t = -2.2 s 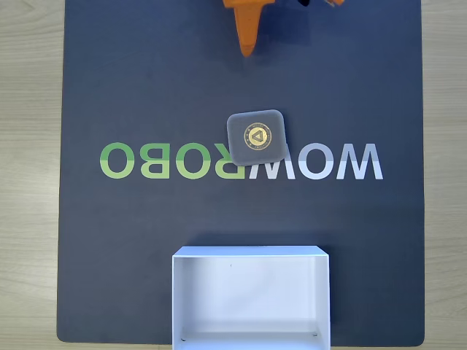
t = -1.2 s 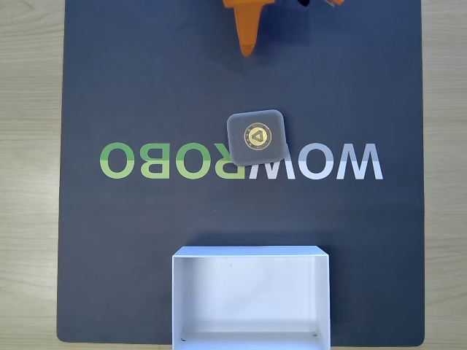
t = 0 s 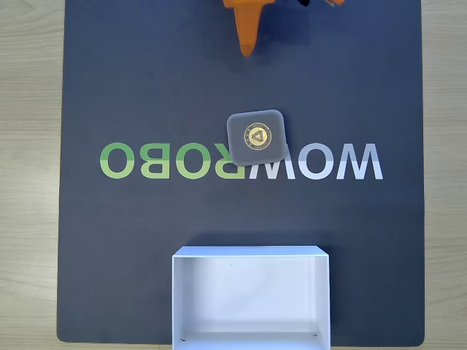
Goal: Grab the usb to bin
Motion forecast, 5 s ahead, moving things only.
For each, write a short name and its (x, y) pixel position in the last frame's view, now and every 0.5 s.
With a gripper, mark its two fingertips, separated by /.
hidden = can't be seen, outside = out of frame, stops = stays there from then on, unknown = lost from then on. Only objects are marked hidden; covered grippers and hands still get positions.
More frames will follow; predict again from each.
gripper: (244, 40)/(246, 44) (244, 40)/(246, 44) (244, 40)/(246, 44) (244, 40)/(246, 44) (246, 55)/(249, 59) (256, 113)/(259, 119) (246, 89)/(250, 97) (246, 109)/(250, 118) (244, 81)/(267, 138) (242, 88)/(269, 137) (249, 91)/(276, 137)

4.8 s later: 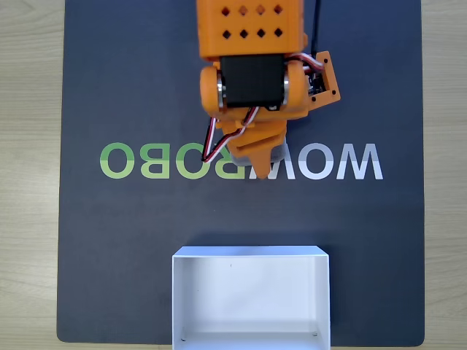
gray case with gold emblem: (257, 138) (257, 138) (255, 139) (255, 143) (210, 140) (136, 146) (166, 237) (200, 315) (230, 310) (239, 302) (246, 307)
gripper: (242, 94)/(268, 141) (253, 95)/(279, 139) (254, 100)/(277, 135) (255, 96)/(275, 128) (255, 103)/(288, 149) (172, 94)/(185, 148) (202, 187)/(214, 236) (214, 292)/(228, 340) (244, 285)/(261, 329) (251, 269)/(269, 310) (252, 269)/(273, 318)

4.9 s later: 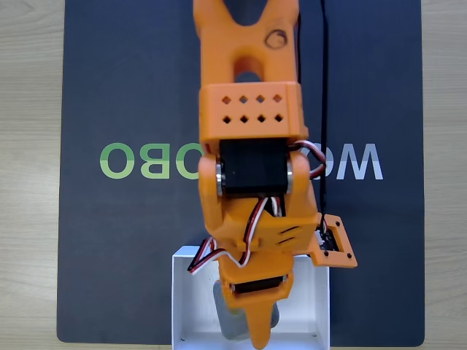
gripper: (252, 269)/(272, 315) (252, 272)/(278, 332) (252, 268)/(285, 341) (230, 179)/(253, 247) (227, 76)/(228, 80) outside (230, 26)/(231, 27) (229, 39)/(230, 39) stops

